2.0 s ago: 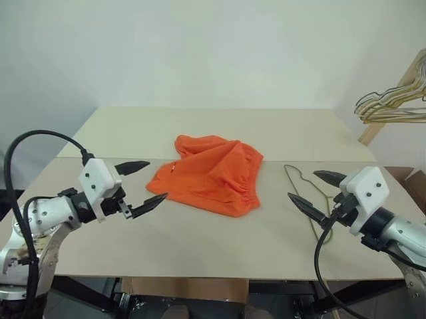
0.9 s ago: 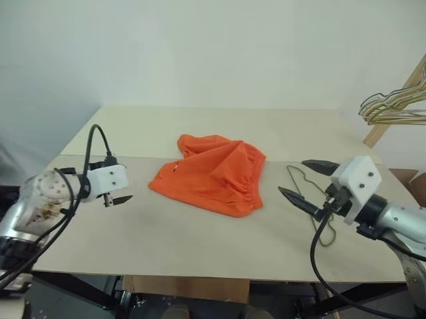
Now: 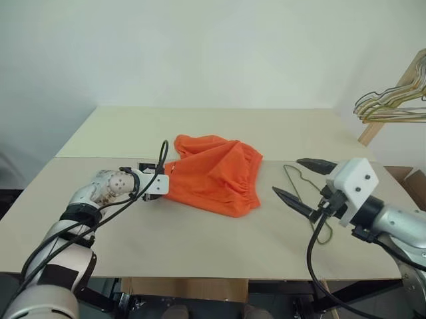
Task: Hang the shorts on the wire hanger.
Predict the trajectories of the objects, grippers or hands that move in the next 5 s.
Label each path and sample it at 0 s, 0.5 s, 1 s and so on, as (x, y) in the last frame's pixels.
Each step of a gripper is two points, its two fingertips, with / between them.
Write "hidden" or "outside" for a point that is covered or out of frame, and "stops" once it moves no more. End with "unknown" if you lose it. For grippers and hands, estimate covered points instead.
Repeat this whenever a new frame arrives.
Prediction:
orange shorts: (210, 175) (204, 175) (210, 175) (208, 174) (207, 172) (204, 173) (200, 187) (196, 200) (194, 209) (195, 220) (205, 229)
olive green wire hanger: (314, 200) (308, 197) (312, 200) (310, 198) (308, 197) (306, 197) (307, 198) (308, 198) stops
left gripper: (162, 174)/(164, 193) (154, 181)/(152, 198) (168, 179)/(168, 187) (169, 176)/(169, 180) (167, 169)/(167, 172) (162, 169)/(162, 172) (152, 201)/(153, 207) (141, 234)/(143, 242) (136, 258)/(139, 267) (143, 286)/(146, 299) (150, 302)/(148, 318)
right gripper: (296, 161)/(272, 187) (298, 159)/(273, 185) (298, 157)/(272, 184) (278, 168)/(260, 192) (254, 182)/(246, 202) (238, 190)/(236, 208) (245, 206)/(244, 219) (252, 221)/(252, 230) (256, 228)/(257, 233) (263, 228)/(265, 234) (288, 231)/(292, 240)

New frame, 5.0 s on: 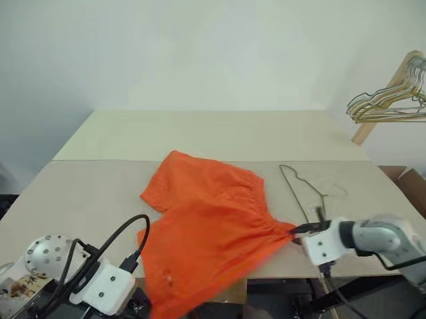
orange shorts: (205, 229) (211, 229) (208, 231) (208, 231) (208, 231) (209, 231) (210, 231) (207, 231) (200, 232) (196, 233) (194, 234)
olive green wire hanger: (310, 199) (309, 199) (304, 197) (305, 197) (306, 197) (307, 197) (307, 183) (299, 135) (272, 141) (260, 144) (260, 144)
left gripper: (150, 302)/(148, 318) (160, 240)/(152, 258) (197, 154)/(198, 170) (199, 158)/(200, 174) (200, 162)/(201, 179) (198, 165)/(198, 182) (197, 161)/(197, 177) (202, 141)/(204, 158) (213, 140)/(213, 164) (216, 152)/(216, 173) (216, 160)/(216, 170)
right gripper: (288, 231)/(292, 240) (296, 219)/(295, 237) (318, 207)/(314, 216) (317, 213)/(312, 220) (315, 218)/(310, 223) (316, 223)/(313, 226) (321, 214)/(318, 217) (326, 158)/(326, 163) (306, 153)/(306, 156) (297, 149)/(296, 155) (296, 146)/(294, 157)

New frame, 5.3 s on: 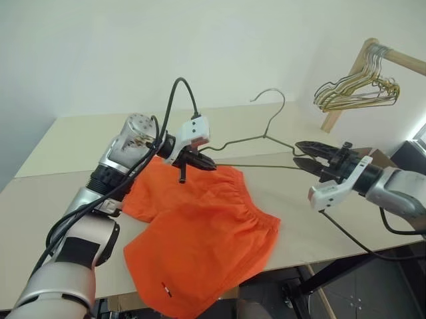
orange shorts: (193, 234) (198, 233) (205, 231) (209, 231) (210, 230) (213, 229) (209, 231) (208, 231) stops
olive green wire hanger: (260, 145) (256, 147) (255, 150) (253, 156) (254, 162) (307, 180) (328, 202) (329, 212) (324, 215) (326, 218) (328, 222)
left gripper: (216, 165)/(216, 169) (213, 166)/(212, 169) (210, 166)/(209, 170) (206, 169)/(206, 173) (207, 171)/(204, 182) (190, 156)/(186, 189) (194, 168)/(185, 204) (195, 174)/(185, 212) (194, 175)/(184, 213) (191, 175)/(182, 213) (188, 177)/(179, 216)
right gripper: (295, 144)/(293, 159) (293, 150)/(287, 173) (290, 159)/(281, 185) (285, 174)/(279, 191) (280, 193)/(279, 196) (317, 231)/(315, 233) (337, 253)/(335, 256) (338, 263)/(337, 266) (334, 265)/(333, 267) (340, 269)/(339, 271) (346, 276)/(344, 279)

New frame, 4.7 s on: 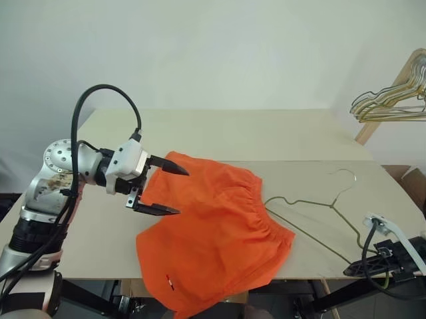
orange shorts: (207, 230) (204, 231) (200, 232) (200, 232) (200, 233) (198, 233) (195, 232) (193, 232) (188, 231) stops
olive green wire hanger: (328, 219) (328, 225) (320, 228) (313, 228) (317, 230) (320, 236) (306, 229) (295, 224) (282, 218) (272, 210) (262, 204)
left gripper: (190, 175)/(181, 213) (186, 179)/(178, 218) (185, 180)/(176, 218) (185, 176)/(176, 215) (193, 181)/(190, 214) stops
right gripper: (344, 270)/(343, 273) (347, 280)/(346, 283) (338, 285)/(337, 288) (324, 283)/(323, 286) (327, 285)/(326, 288) (335, 296)/(334, 299) (318, 286)/(317, 288) (305, 277)/(304, 280) (290, 268)/(289, 270) (276, 255)/(274, 257) (264, 246)/(263, 248)

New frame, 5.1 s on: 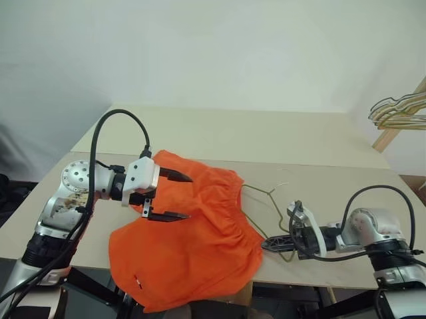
orange shorts: (185, 231) (183, 231) (183, 228) (178, 230) (174, 234) (175, 234) (177, 236) (177, 235) (173, 234) (173, 232) (176, 231)
olive green wire hanger: (260, 203) (250, 198) (246, 185) (238, 181) (229, 186) (231, 184) (228, 188) (232, 178) (232, 173) (233, 169) (234, 167)
left gripper: (194, 180)/(191, 217) (194, 181)/(190, 217) (191, 164)/(189, 199) (188, 120)/(185, 155) (198, 165)/(186, 188) (184, 183)/(182, 186) (182, 185)/(181, 187) (187, 182)/(185, 184) (188, 179)/(187, 181) (189, 177)/(187, 179) (190, 175)/(188, 177)
right gripper: (262, 244)/(260, 247) (250, 237)/(248, 240) (249, 226)/(248, 228) (253, 226)/(251, 229) (251, 229)/(250, 231) (254, 224)/(252, 227) (268, 209)/(262, 219) (311, 192)/(293, 211) (278, 233)/(261, 245) (251, 231)/(238, 242) (244, 228)/(237, 234)

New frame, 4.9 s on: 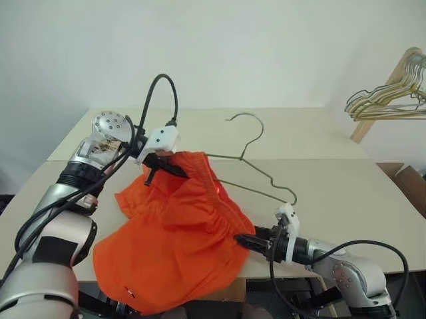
orange shorts: (174, 232) (184, 229) (209, 225) (220, 225) (230, 222) (235, 223) stops
olive green wire hanger: (234, 169) (235, 161) (222, 175) (229, 185) (241, 181) (244, 180) (246, 180) (247, 181) (248, 182) (248, 180) (248, 173)
left gripper: (190, 175)/(188, 178) (190, 171)/(188, 173) (183, 177)/(182, 179) (188, 181)/(186, 184) (200, 179)/(199, 181) (204, 181)/(202, 184) stops
right gripper: (242, 229)/(234, 237) (252, 221)/(251, 223) (282, 208)/(280, 211) (285, 192)/(284, 195) (300, 191)/(290, 205) (304, 164)/(297, 183) (329, 183)/(320, 199) (319, 186)/(308, 207) (294, 200)/(286, 217) (283, 211)/(280, 216) (282, 205)/(280, 209)

